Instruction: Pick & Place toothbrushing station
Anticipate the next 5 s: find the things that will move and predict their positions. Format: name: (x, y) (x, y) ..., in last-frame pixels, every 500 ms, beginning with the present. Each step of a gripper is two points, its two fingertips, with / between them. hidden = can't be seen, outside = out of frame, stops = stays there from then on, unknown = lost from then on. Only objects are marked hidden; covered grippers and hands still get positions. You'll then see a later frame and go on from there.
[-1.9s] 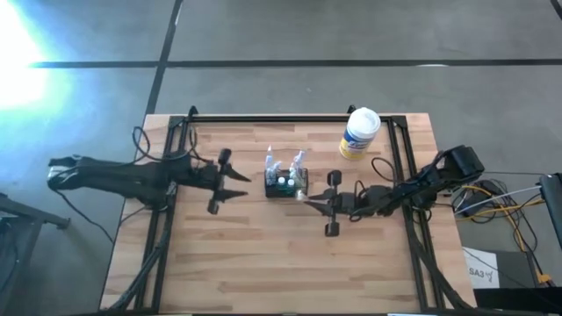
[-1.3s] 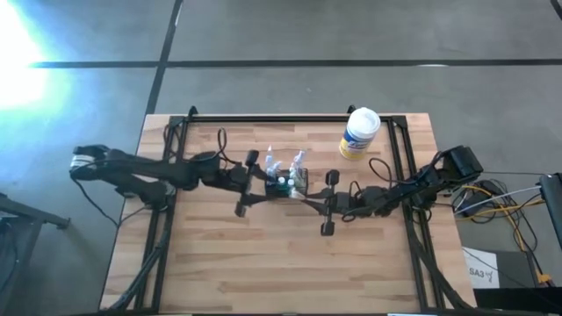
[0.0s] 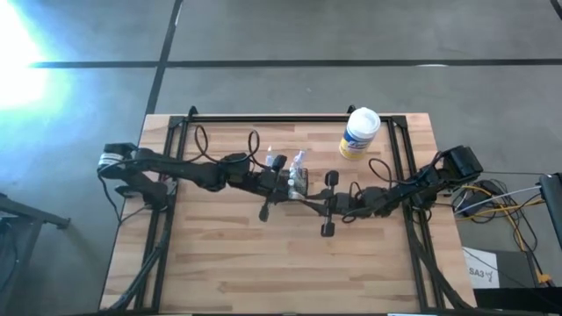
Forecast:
small toothpaste tube in clear wrapper: (296, 195) (288, 196) (227, 196) (213, 192) (213, 186) (219, 182) (237, 181) (254, 179) (268, 178) (276, 180) (276, 181)
robot's left gripper: (301, 191)/(300, 195) (295, 195)/(295, 196) (239, 195)/(238, 197) (220, 193)/(220, 194) (224, 194)/(223, 196) (222, 177)/(222, 178) (245, 176)/(245, 177) (264, 180)/(264, 181) (272, 177)/(273, 178) (278, 181)/(278, 182) (279, 183)/(279, 185)
robot's right gripper: (301, 199)/(301, 198) (300, 206)/(301, 196) (315, 207)/(314, 200) (325, 208)/(325, 208) stops

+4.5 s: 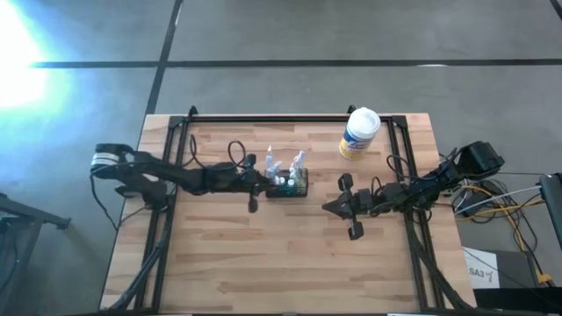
robot's left gripper: (278, 181)/(278, 182) (279, 183)/(279, 185) (278, 182)/(278, 190) (267, 176)/(267, 190) (231, 176)/(231, 183) (221, 176)/(221, 176) (217, 180)/(217, 181) (216, 182)/(216, 182) stops
robot's right gripper: (322, 207)/(322, 207) (322, 207)/(322, 207) (322, 207)/(322, 207) (322, 207)/(322, 207) (322, 194)/(322, 194) (341, 182)/(341, 182) (350, 181)/(350, 181) (353, 178)/(353, 178) (359, 179)/(359, 179) stops

